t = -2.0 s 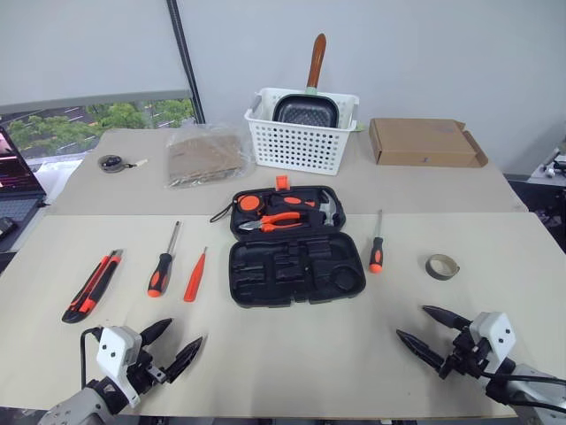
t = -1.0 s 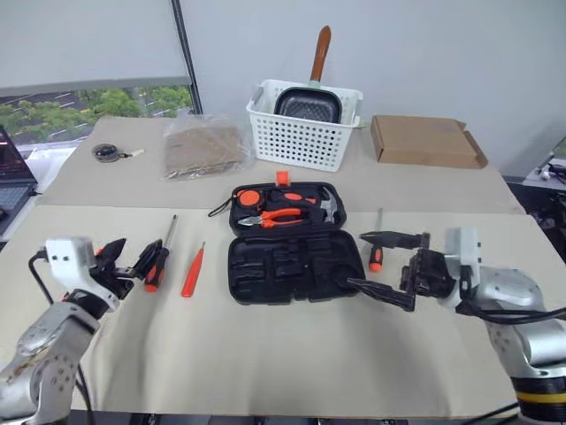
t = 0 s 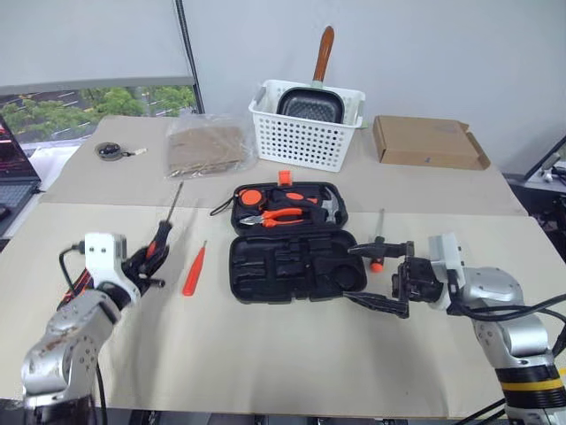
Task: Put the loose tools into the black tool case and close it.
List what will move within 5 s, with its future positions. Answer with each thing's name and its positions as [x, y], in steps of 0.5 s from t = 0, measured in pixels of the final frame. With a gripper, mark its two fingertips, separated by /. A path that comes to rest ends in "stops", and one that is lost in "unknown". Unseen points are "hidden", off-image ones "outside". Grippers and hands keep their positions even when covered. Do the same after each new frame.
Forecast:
black and orange Phillips screwdriver: [164, 225] [249, 226] [282, 241] [272, 242] [269, 240] [272, 241] [272, 243] [270, 244] [269, 244] [269, 243] [264, 243]
black and orange flathead screwdriver: [374, 243] [374, 243] [374, 243] [374, 243] [374, 243] [374, 243] [374, 243] [374, 243] [374, 243] [364, 236] [361, 197]
black tool case: [293, 243] [293, 243] [293, 243] [288, 243] [287, 241] [288, 242] [288, 242] [286, 243] [286, 243] [286, 243] [279, 242]
left gripper: [157, 245]/[169, 247] [231, 232]/[237, 241] [265, 237]/[267, 244] [255, 238]/[256, 246] [253, 236]/[255, 248] [276, 208]/[282, 219] [279, 235]/[283, 240] [279, 234]/[283, 239] [278, 229]/[282, 234] [270, 230]/[273, 274] [248, 228]/[256, 269]
right gripper: [348, 251]/[342, 293] [375, 247]/[361, 286] [394, 250]/[373, 287] [394, 243]/[374, 280] [394, 243]/[374, 279] [393, 242]/[372, 280] [394, 244]/[372, 282] [392, 235]/[367, 261] [390, 223]/[359, 234] [370, 239]/[363, 247] [361, 196]/[353, 205]

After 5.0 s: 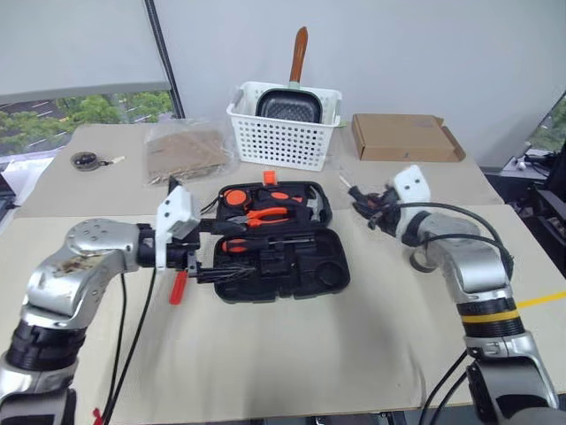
black and orange flathead screwdriver: [361, 197] [302, 234] [299, 246] [298, 248] [294, 248] [291, 248] [294, 249] stops
orange voltage tester: [181, 275] [181, 275] [181, 275] [181, 275] [181, 275] [181, 275] [181, 275] [181, 275] [182, 272] [182, 265] [215, 212]
left gripper: [248, 228]/[256, 269] [200, 248]/[215, 286] [195, 251]/[213, 288] [197, 249]/[215, 287] [195, 247]/[213, 285] [195, 247]/[212, 285] [194, 252]/[212, 289] [154, 265]/[182, 287] [153, 271]/[179, 283] [174, 269]/[185, 273] [206, 218]/[213, 227]
right gripper: [361, 196]/[353, 205] [309, 218]/[308, 240] [304, 209]/[303, 243] [295, 227]/[292, 240] [293, 236]/[291, 242] [289, 236]/[286, 242] [290, 239]/[288, 245] [296, 222]/[294, 230] [308, 218]/[307, 249] [322, 212]/[324, 255] [341, 206]/[338, 246]

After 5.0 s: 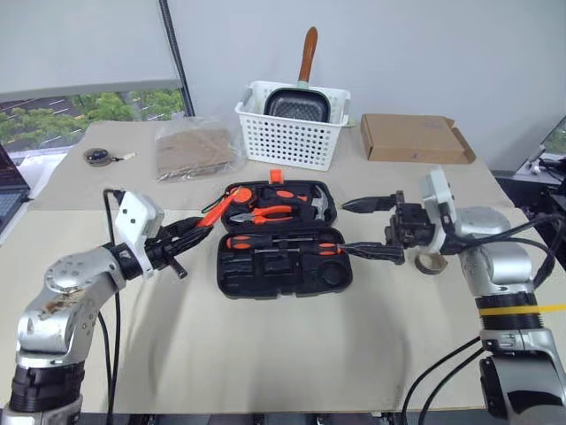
orange voltage tester: [215, 212] [247, 259] [250, 258] [252, 258] stops
left gripper: [206, 218]/[213, 227] [237, 258]/[239, 265] [241, 256]/[243, 264] [244, 255]/[246, 264] [248, 253]/[249, 264] [253, 245]/[243, 281] [256, 231]/[256, 242] [266, 257]/[264, 263] [203, 257]/[212, 258] [124, 258]/[146, 251] [81, 273]/[103, 270]
right gripper: [341, 206]/[338, 246] [357, 220]/[351, 259] [359, 221]/[352, 261] [359, 221]/[352, 262] [357, 222]/[350, 263] [356, 220]/[348, 260] [356, 220]/[349, 260] [356, 221]/[348, 261] [346, 214]/[337, 255] [335, 205]/[324, 248] [328, 204]/[321, 247]

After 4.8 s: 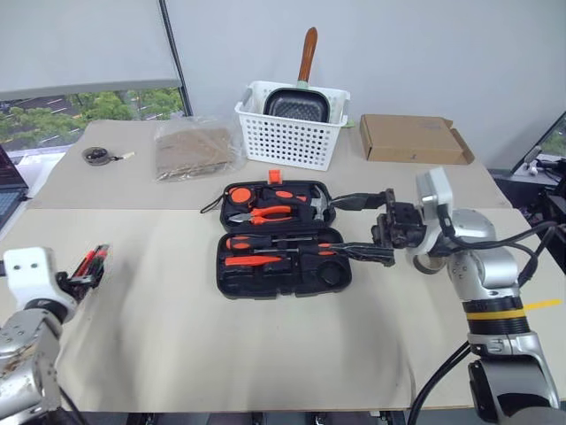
black and orange utility knife: [77, 284] [84, 273] [134, 272] [213, 276] [261, 279] [264, 282] [267, 284] stops
left gripper: [80, 274]/[103, 269] [82, 271]/[103, 271] [129, 271]/[144, 277] [205, 273]/[212, 285] [252, 275]/[255, 288] [263, 273]/[266, 283] [274, 272]/[277, 277] [277, 273]/[279, 279] [282, 275]/[283, 282] [283, 266]/[284, 285] [285, 254]/[285, 290]
right gripper: [328, 203]/[318, 246] [327, 205]/[326, 249] [336, 212]/[336, 256] [352, 224]/[348, 266] [360, 231]/[354, 272] [357, 230]/[351, 271] [355, 228]/[348, 271] [356, 228]/[349, 270] [356, 227]/[348, 268] [380, 237]/[372, 268] [410, 250]/[401, 268]

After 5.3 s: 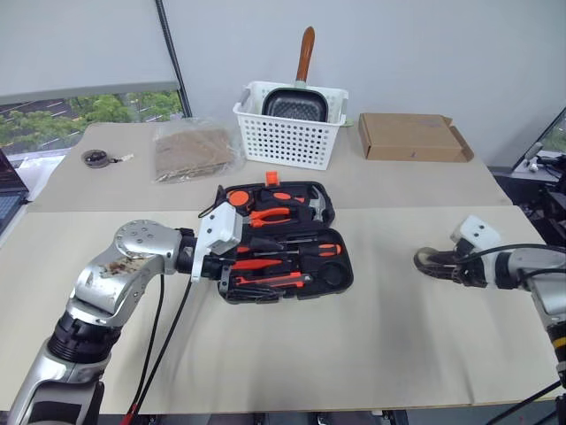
orange voltage tester: [256, 264] [256, 264] [256, 264] [256, 264] [255, 265] [253, 265] [252, 266] [250, 266] [248, 266] stops
roll of black tape: [428, 260] [412, 257] [351, 257] [337, 271] [335, 273] [333, 276] [331, 277] [329, 276] [326, 276] [325, 275] [326, 280]
left gripper: [286, 247]/[286, 293] [275, 250]/[279, 296] [266, 252]/[273, 296] [266, 251]/[273, 295] [241, 232]/[253, 259] [215, 213]/[233, 224] [199, 203]/[220, 205] [206, 206]/[223, 209] [212, 209]/[226, 214] [215, 212]/[223, 216] [214, 215]/[219, 219]
right gripper: [428, 258]/[418, 268] [409, 257]/[406, 264] [348, 263]/[346, 270] [336, 277]/[333, 284] [329, 248]/[327, 254] [322, 218]/[320, 224] [320, 202]/[319, 207] [322, 200]/[320, 206] stops

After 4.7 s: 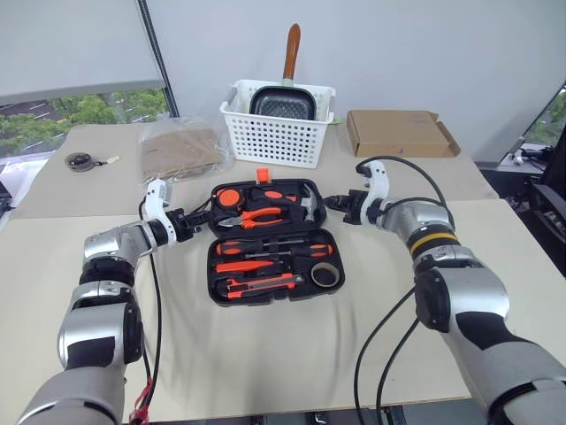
black and orange Phillips screwdriver: [256, 246] [256, 252] [256, 255] [258, 245] [260, 234] [260, 238] hidden hidden hidden hidden hidden
orange voltage tester: [247, 266] [246, 272] [246, 276] [248, 266] [250, 254] [249, 257] hidden hidden hidden hidden hidden
black and orange utility knife: [260, 286] [259, 293] [258, 297] [260, 287] [263, 274] [262, 276] hidden hidden hidden hidden hidden
roll of black tape: [325, 275] [327, 284] [327, 289] [328, 279] [327, 267] [325, 267] hidden hidden hidden hidden hidden
black tool case: [274, 244] [275, 249] [275, 251] [277, 236] [277, 218] [275, 228] [281, 244] [278, 244] [269, 228] stops
left gripper: [215, 212]/[220, 216] [213, 217]/[217, 221] [212, 220]/[216, 224] [213, 205]/[216, 210] [210, 192]/[212, 197] [206, 212]/[210, 218] [167, 220]/[188, 237] [181, 197]/[209, 222] [248, 171]/[270, 199] [269, 198]/[289, 223] [278, 206]/[295, 225]
right gripper: [325, 198]/[324, 204] [325, 200]/[324, 205] [326, 203]/[324, 207] [331, 197]/[329, 201] [338, 185]/[335, 189] [340, 198]/[337, 204] [347, 261]/[346, 286] [343, 266]/[335, 296] [328, 225]/[308, 245] [320, 238]/[299, 256] [306, 242]/[284, 257]

